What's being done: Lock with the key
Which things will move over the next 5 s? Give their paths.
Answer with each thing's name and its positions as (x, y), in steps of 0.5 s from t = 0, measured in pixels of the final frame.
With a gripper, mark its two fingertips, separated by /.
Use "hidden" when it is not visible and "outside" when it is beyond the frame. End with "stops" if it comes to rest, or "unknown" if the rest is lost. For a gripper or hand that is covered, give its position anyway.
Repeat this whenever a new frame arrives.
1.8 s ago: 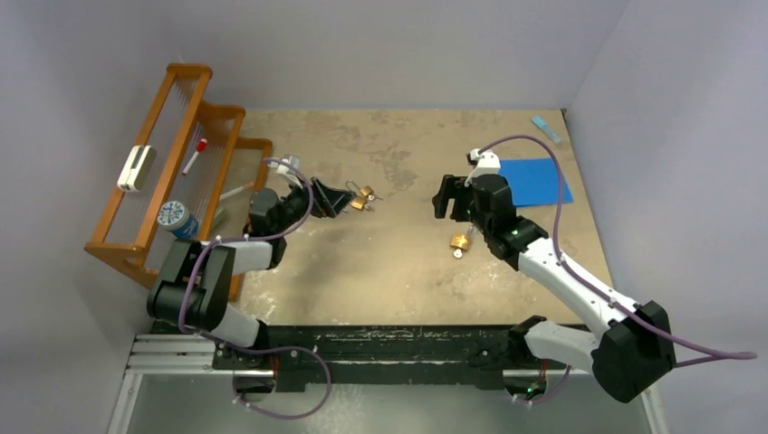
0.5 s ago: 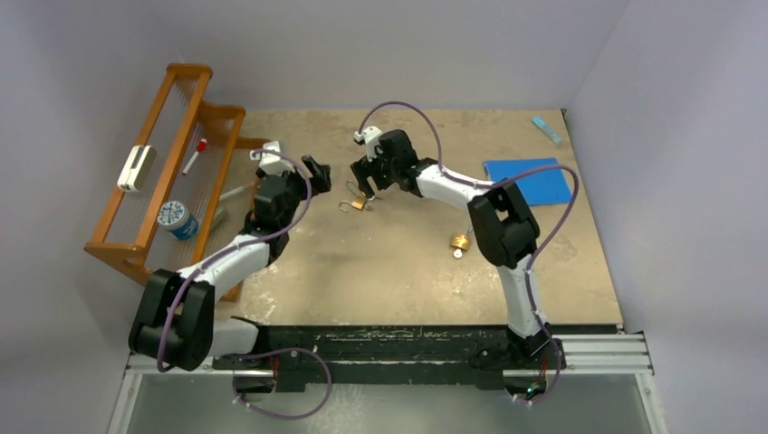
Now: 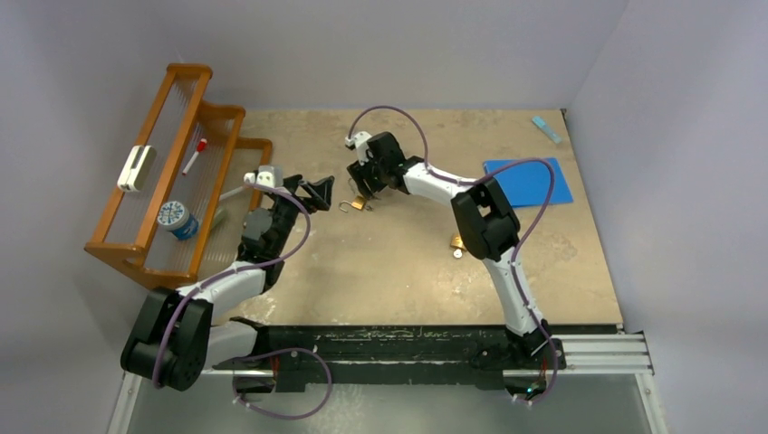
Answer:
long-shackle brass padlock: (362, 191) hidden hidden (398, 195) (395, 199) (387, 209) (380, 217) (380, 218) (382, 208) (384, 201) (385, 197)
robot's left gripper: (299, 173)/(331, 176) (300, 173)/(331, 175) (299, 174)/(330, 176) (302, 176)/(333, 179) (321, 176)/(349, 186) (354, 187)/(367, 211) (365, 202)/(367, 223) (369, 210)/(369, 217) (371, 210)/(371, 211) (362, 183)/(362, 185) (370, 192)/(371, 194)
robot's right gripper: (361, 191)/(375, 178) (362, 193)/(374, 182) (367, 195)/(374, 190) (386, 200)/(394, 195) (385, 202)/(390, 198) (387, 226)/(390, 220) (389, 223)/(391, 217) (389, 224)/(391, 217) (389, 224)/(393, 209) (399, 218)/(411, 188) (390, 205)/(396, 181)

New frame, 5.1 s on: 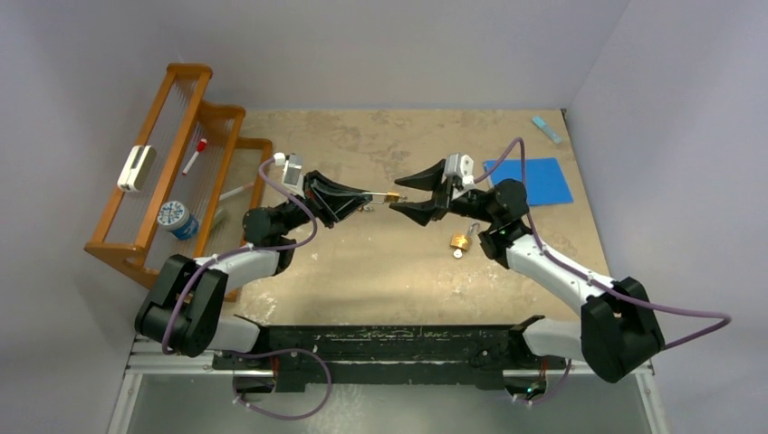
robot's left gripper: (370, 192)/(371, 194) (371, 193)/(371, 194) (370, 193)/(371, 196) (369, 188)/(373, 201) (372, 195)/(372, 198) (372, 193)/(376, 208) (370, 192)/(374, 209) (374, 195)/(374, 211) (376, 203)/(377, 211) (378, 210)/(378, 211) (378, 209)/(378, 210)
robot's right gripper: (390, 203)/(395, 181) (384, 202)/(385, 189) (384, 203)/(384, 199) (389, 206)/(389, 201) (394, 207)/(394, 203) (394, 209)/(394, 205) stops

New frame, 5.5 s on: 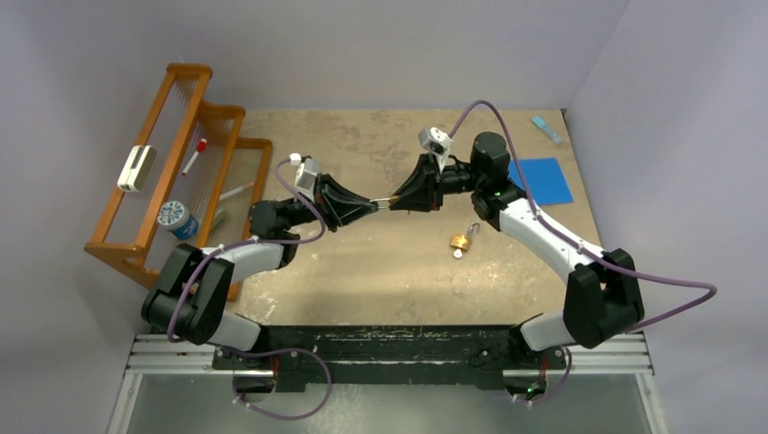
long-shackle brass padlock: (386, 201) (387, 197) (387, 193) (388, 188) (388, 188) (384, 187) (362, 170) (346, 157) hidden (346, 169) (349, 168)
small silver key: hidden hidden hidden (407, 187) (407, 187) (414, 185) (427, 172) (432, 156) hidden hidden hidden
robot's left gripper: (379, 205)/(379, 207) (379, 197)/(380, 198) (380, 194)/(380, 196) (376, 188)/(376, 190) (375, 188)/(376, 189) (372, 186)/(372, 188) (365, 173)/(366, 174) (341, 163)/(342, 163) (345, 165)/(347, 165) stops
robot's right gripper: (387, 206)/(386, 202) (388, 201)/(388, 196) (405, 205)/(409, 182) (404, 210)/(407, 191) (404, 202)/(410, 179) (411, 187)/(411, 187) (452, 171)/(452, 170) (441, 152)/(441, 152) (419, 148)/(419, 148) (389, 157)/(389, 157) (372, 172)/(372, 172)

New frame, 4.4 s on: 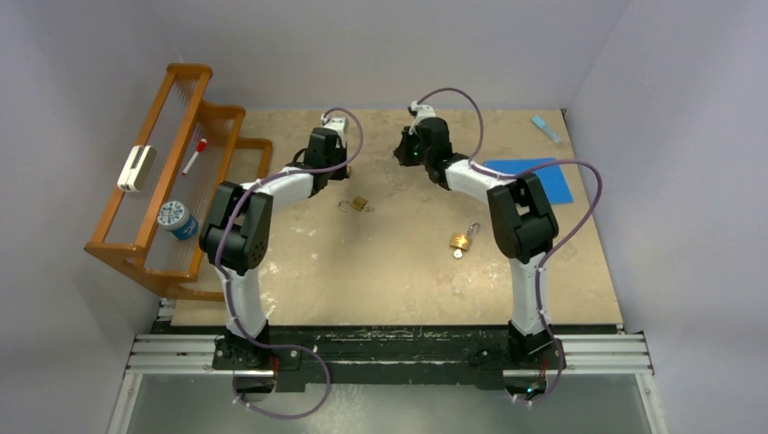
robot's left gripper: (343, 168)/(345, 168) (351, 165)/(353, 165) (349, 166)/(350, 166) (348, 165)/(350, 166) (345, 162)/(354, 164) (329, 136)/(359, 139) (296, 156)/(327, 155) (291, 153)/(322, 151) (295, 158)/(325, 158) (338, 175)/(353, 187) (351, 184)/(356, 200)
robot's right gripper: (396, 153)/(396, 153) (373, 171)/(373, 171) (370, 177)/(377, 175) (372, 187)/(385, 184) (371, 195)/(389, 189) (357, 207)/(379, 191) (353, 217)/(373, 198) (354, 210)/(366, 197) (358, 206)/(362, 201) (382, 194)/(387, 189) (374, 203)/(377, 199)

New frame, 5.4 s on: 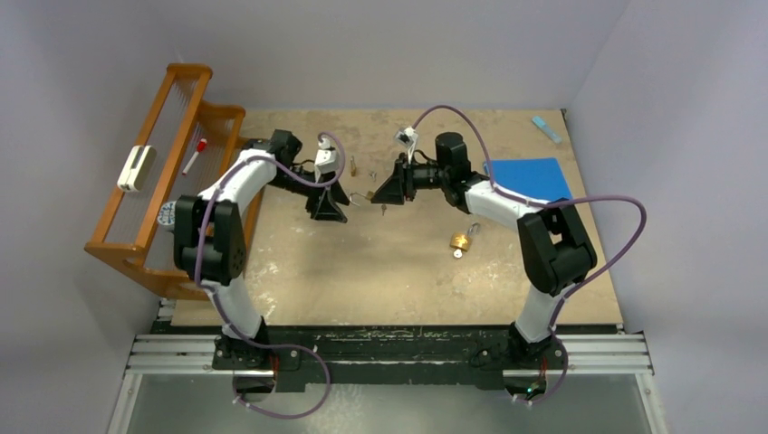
small brass padlock: (366, 197) (359, 198) (352, 201) (360, 190) (365, 186) (366, 179) (374, 175) (372, 171) (361, 164) (355, 167) (355, 168)
robot's left gripper: (351, 203)/(349, 218) (350, 212)/(344, 229) (348, 182)/(344, 200) (337, 111)/(338, 130) outside/(352, 23) (333, 42)/(359, 70) (355, 122)/(377, 154) (328, 141)/(345, 174) (331, 161)/(343, 193) (341, 164)/(345, 183) (344, 171)/(345, 177)
robot's right gripper: (373, 198)/(375, 194) (370, 194)/(373, 189) (358, 203)/(360, 197) (368, 191)/(372, 183) (373, 189)/(377, 181) (373, 183)/(378, 176) (385, 172)/(390, 165) (381, 168)/(384, 161) (369, 157)/(370, 149) (363, 166)/(363, 158) (360, 167)/(360, 159)

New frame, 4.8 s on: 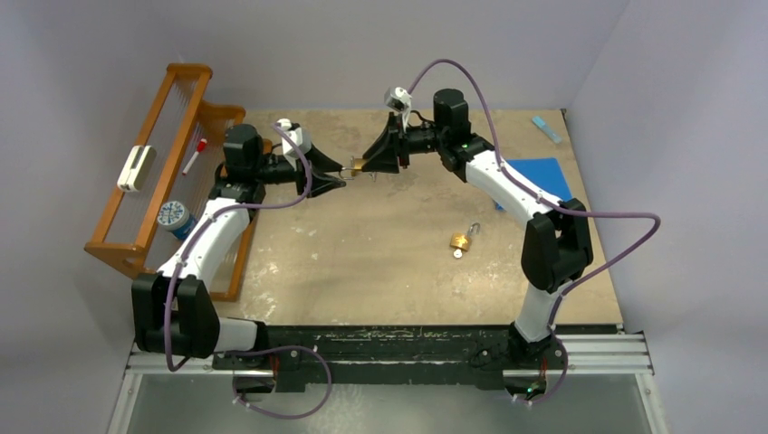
robot's left gripper: (343, 168)/(345, 181) (345, 173)/(345, 175) (342, 164)/(343, 165) stops
robot's right gripper: (362, 166)/(362, 158) (359, 169)/(359, 161) (371, 186)/(374, 153) (364, 167)/(363, 146) (359, 166)/(358, 154) (357, 162)/(357, 160) (360, 160)/(360, 159) (361, 157)/(361, 156) (361, 160)/(361, 159) (359, 161)/(359, 160) (354, 161)/(354, 160)

